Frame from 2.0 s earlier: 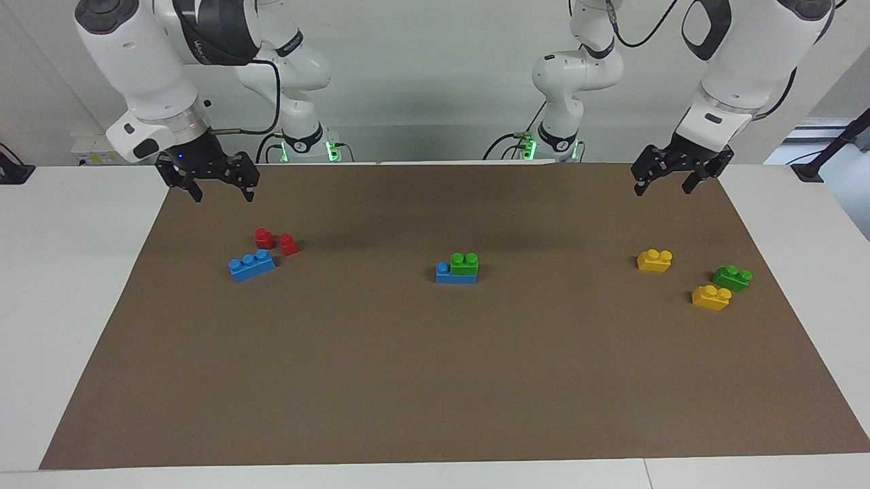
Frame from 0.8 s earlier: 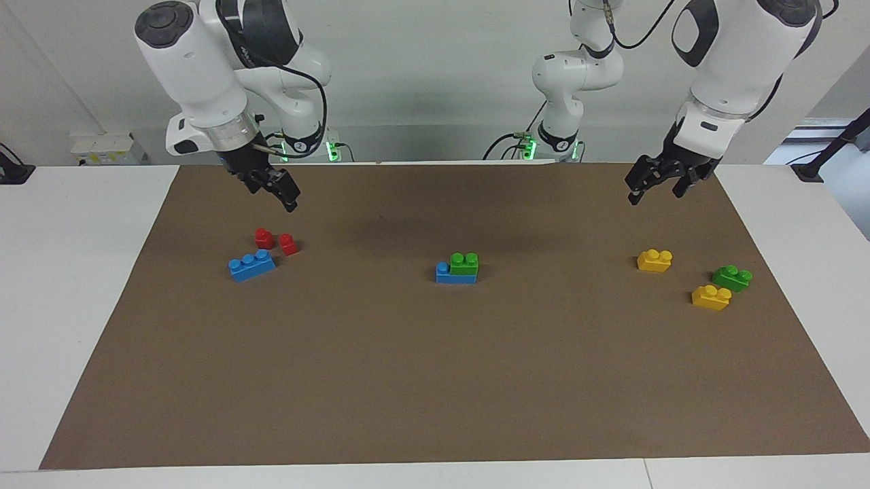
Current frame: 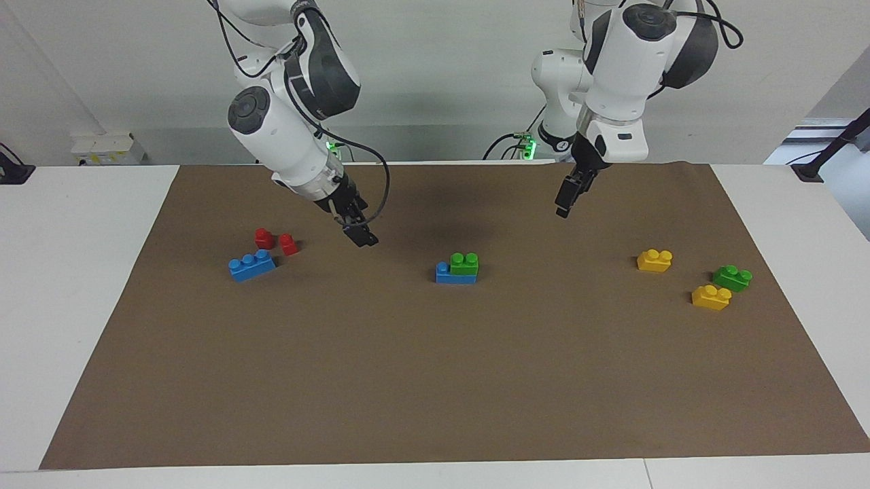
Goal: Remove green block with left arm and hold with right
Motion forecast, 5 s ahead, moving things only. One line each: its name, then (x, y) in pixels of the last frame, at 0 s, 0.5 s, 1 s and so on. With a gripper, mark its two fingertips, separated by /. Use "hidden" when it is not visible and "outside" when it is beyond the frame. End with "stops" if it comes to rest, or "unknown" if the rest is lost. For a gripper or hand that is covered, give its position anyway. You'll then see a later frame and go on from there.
robot's left gripper: (564, 215)/(583, 191) (512, 228)/(515, 199) (482, 254)/(478, 224) (485, 269)/(477, 239) (485, 276)/(477, 246) (481, 275)/(472, 246) (474, 274)/(465, 245) (473, 276)/(464, 247) (473, 277)/(465, 250) (471, 274)/(468, 263) (472, 273)/(469, 262)
robot's right gripper: (365, 210)/(374, 242) (405, 228)/(409, 261) (420, 236)/(422, 267) (432, 246)/(435, 277) (437, 254)/(439, 284) (442, 260)/(443, 289) (445, 266)/(445, 288) (446, 274)/(446, 285) stops

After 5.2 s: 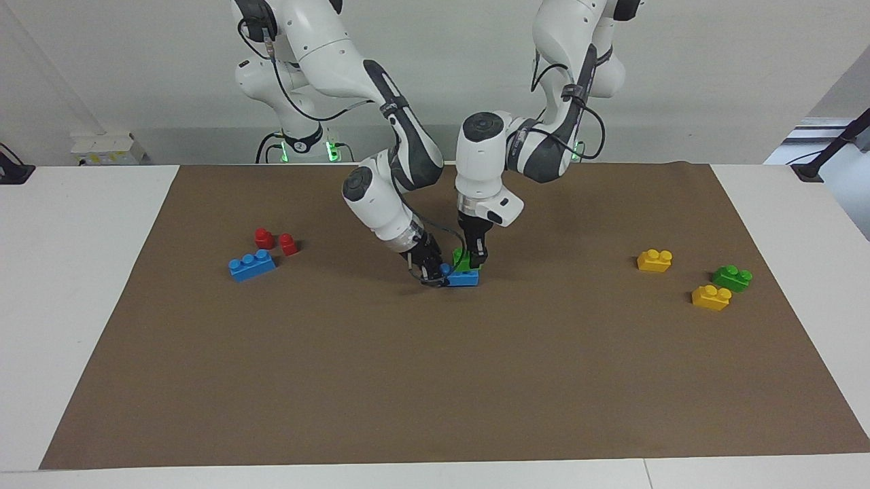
green block: (468, 258) (498, 247) (559, 254) (624, 260) (648, 282) (645, 306) (642, 314) stops
long blue block: (458, 276) (457, 273) (380, 285) (312, 292) (290, 292) stops
robot's left gripper: (475, 269)/(472, 258) (508, 256)/(504, 245) (569, 266)/(567, 254) (635, 272)/(635, 261) (658, 295)/(660, 284) (654, 319)/(655, 308) (650, 326)/(653, 316) (650, 332)/(657, 310) (658, 333)/(667, 304) (669, 310)/(683, 282) (666, 260)/(698, 240)
robot's right gripper: (447, 274)/(447, 285) (446, 272)/(447, 284) (369, 285)/(370, 298) (299, 293)/(301, 305) (279, 293)/(280, 305) (281, 293)/(281, 305) (283, 289)/(283, 306) (279, 281)/(280, 314) (271, 257)/(280, 286) (226, 217)/(262, 230) (206, 201)/(252, 203)

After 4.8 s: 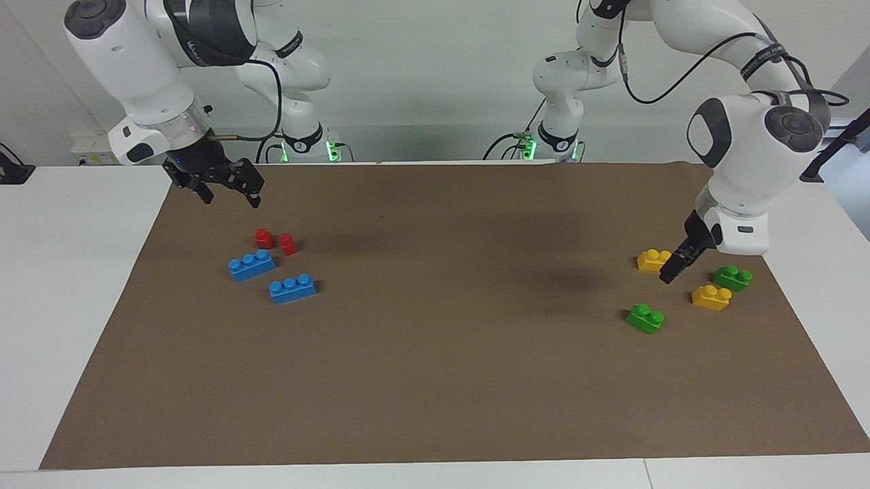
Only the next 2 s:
robot's left gripper: (669, 279)/(693, 255) (666, 222)/(707, 210) (657, 189)/(701, 183) stops
robot's right gripper: (212, 201)/(256, 205) (205, 201)/(250, 203) (198, 201)/(244, 204) stops

